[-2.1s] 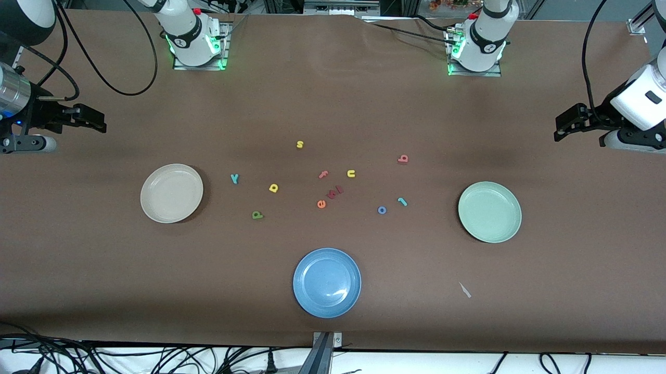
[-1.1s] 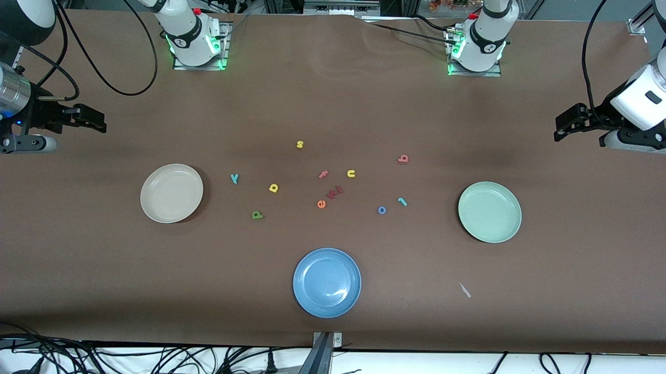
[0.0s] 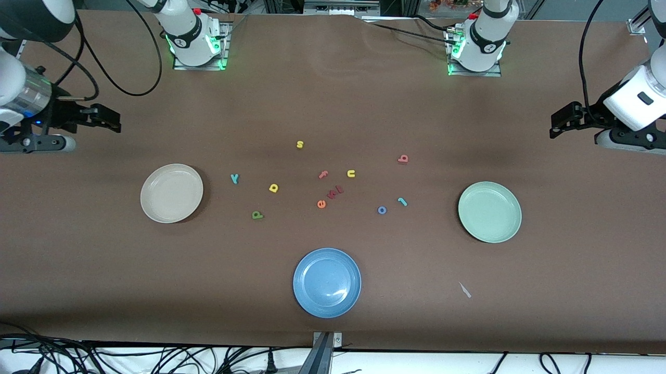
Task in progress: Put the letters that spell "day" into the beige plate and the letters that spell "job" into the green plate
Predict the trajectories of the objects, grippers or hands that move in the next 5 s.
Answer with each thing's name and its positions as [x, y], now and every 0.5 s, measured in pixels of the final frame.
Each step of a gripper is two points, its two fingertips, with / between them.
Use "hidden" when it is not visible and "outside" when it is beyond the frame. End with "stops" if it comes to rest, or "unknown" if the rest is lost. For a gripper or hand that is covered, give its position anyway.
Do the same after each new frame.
robot's left gripper: [552, 134]/[593, 139] [530, 145]/[568, 152] [494, 158]/[531, 161] [450, 174]/[482, 164] [412, 180]/[438, 163] [400, 194]/[422, 175] [396, 200]/[417, 182] [387, 204]/[406, 188] [394, 203]/[404, 195] [395, 203]/[404, 195] [399, 200]/[402, 198]
robot's right gripper: [79, 130]/[119, 129] [123, 129]/[162, 132] [160, 157]/[195, 159] [206, 180]/[236, 175] [215, 183]/[242, 175] [220, 179]/[246, 173] [222, 178]/[244, 173] [226, 178]/[242, 174] [228, 178]/[238, 176] [231, 179]/[239, 177] [199, 185]/[207, 185]

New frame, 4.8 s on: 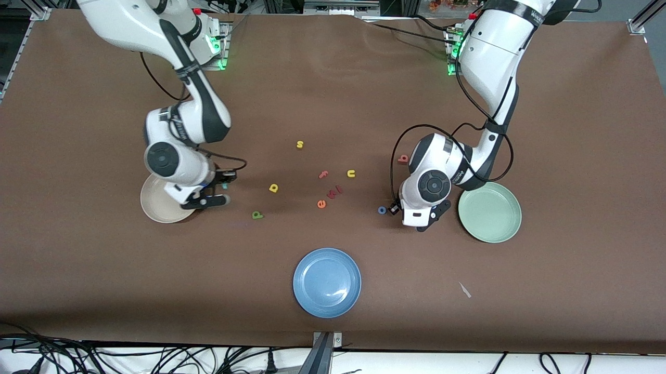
teal letter y: [225, 186] hidden hidden hidden hidden hidden [177, 198] [177, 198] [177, 198] hidden hidden
robot's left gripper: [396, 202]/[404, 196] [400, 202]/[402, 200] [423, 204]/[426, 201] [469, 198]/[472, 196] [497, 196]/[500, 194] [491, 198]/[494, 196] [486, 201]/[494, 195] [482, 205]/[504, 189] [450, 203]/[471, 184] [420, 198]/[436, 176] [412, 184]/[426, 161]
robot's right gripper: [218, 181]/[226, 181] [177, 189]/[185, 189] [170, 195]/[193, 193] [203, 198]/[230, 200] [234, 193]/[259, 203] [257, 188]/[280, 199] [264, 185]/[284, 194] [266, 186]/[281, 193] [270, 189]/[277, 192] [248, 197]/[256, 200] [193, 203]/[201, 204]

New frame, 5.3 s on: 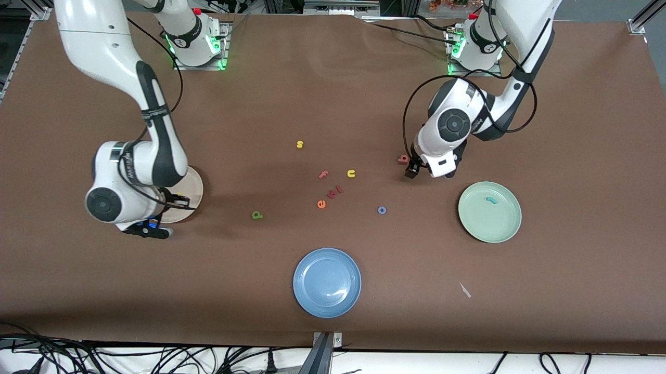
red letter b: [403, 159] [403, 159] [403, 159] [403, 159] hidden hidden hidden hidden [477, 200] [476, 200] hidden
robot's left gripper: [408, 170]/[417, 146] [406, 167]/[413, 144] [402, 171]/[406, 150] [401, 170]/[404, 154] [401, 166]/[403, 159] [410, 163]/[412, 156] [442, 177]/[446, 170] [478, 194]/[483, 187] [475, 205]/[480, 198] [470, 208]/[482, 195] [447, 220]/[467, 200]
robot's right gripper: [174, 197]/[182, 199] [160, 195]/[182, 196] [196, 195]/[221, 204] [214, 196]/[238, 209] [221, 197]/[239, 217] [244, 198]/[250, 225] [258, 199]/[263, 226] [257, 200]/[262, 226] [257, 207]/[261, 224] [258, 211]/[260, 220] [257, 211]/[260, 218]

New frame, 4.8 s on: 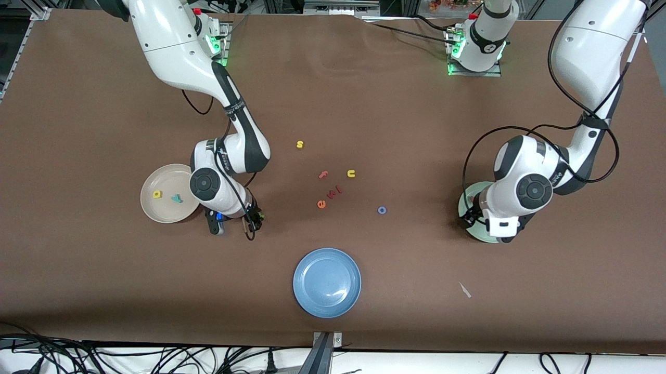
green letter d: [257, 215] hidden hidden hidden hidden hidden hidden hidden hidden hidden [179, 190]
robot's left gripper: [462, 218]/[481, 198] [415, 211]/[437, 195] [386, 196]/[414, 191] [375, 208]/[400, 206] [374, 209]/[392, 209] [373, 208]/[390, 208] [376, 208]/[390, 208] [379, 208]/[387, 208] [393, 208]/[400, 208] [436, 221]/[444, 220] [490, 217]/[498, 218]
robot's right gripper: [258, 212]/[260, 219] [242, 200]/[248, 206] [211, 188]/[219, 192] [174, 181]/[182, 184] [170, 184]/[193, 191] [172, 177]/[200, 187] [179, 167]/[209, 179] [193, 158]/[224, 168] [161, 138]/[194, 146] [114, 138]/[151, 138] [73, 135]/[112, 137]

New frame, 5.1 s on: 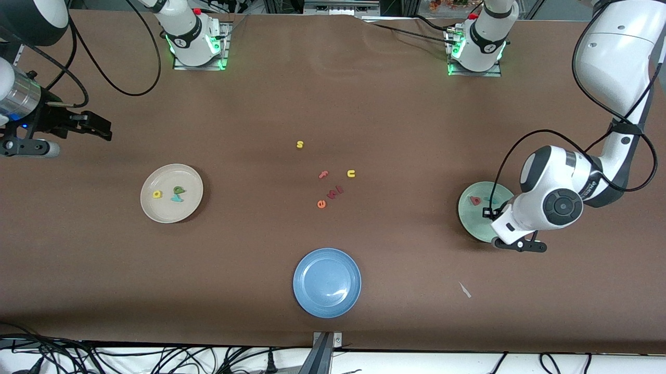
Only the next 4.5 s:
robot's left gripper: [492, 216]/[500, 216] [484, 209]/[491, 210] [481, 210]/[489, 211] [478, 209]/[492, 211] [486, 212]/[516, 215] [516, 185]/[555, 190] [537, 148]/[578, 156] [533, 149]/[574, 158] [536, 153]/[580, 160] [542, 133]/[587, 140]

